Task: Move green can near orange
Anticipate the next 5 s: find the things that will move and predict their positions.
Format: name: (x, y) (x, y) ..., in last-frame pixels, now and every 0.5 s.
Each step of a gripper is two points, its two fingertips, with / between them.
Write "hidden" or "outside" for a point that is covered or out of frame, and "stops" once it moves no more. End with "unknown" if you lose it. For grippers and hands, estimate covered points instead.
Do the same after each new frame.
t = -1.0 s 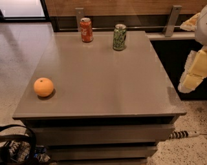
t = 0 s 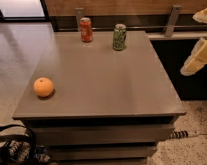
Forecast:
robot gripper: (183, 73)/(194, 17) (171, 59)/(190, 16) (163, 54)/(184, 18) (157, 51)/(176, 20) (151, 47)/(168, 20) (144, 42)/(160, 19) (136, 40)/(152, 20) (128, 39)/(144, 21) (120, 41)/(136, 23) (118, 39)/(129, 26) (115, 38)/(122, 29)

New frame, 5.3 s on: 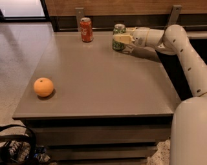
green soda can: (119, 37) (118, 37) (115, 37) (111, 36) (106, 36) (97, 43) (90, 52) (85, 62) (80, 71) (77, 73) (76, 74)
robot gripper: (114, 37)/(117, 31) (113, 37)/(116, 31) (109, 37)/(113, 31) (105, 37)/(109, 30) (101, 36)/(104, 29) (91, 45)/(95, 35) (84, 54)/(88, 44) (78, 64)/(83, 53) (73, 73)/(78, 62) (70, 76)/(75, 64) (69, 77)/(74, 65)

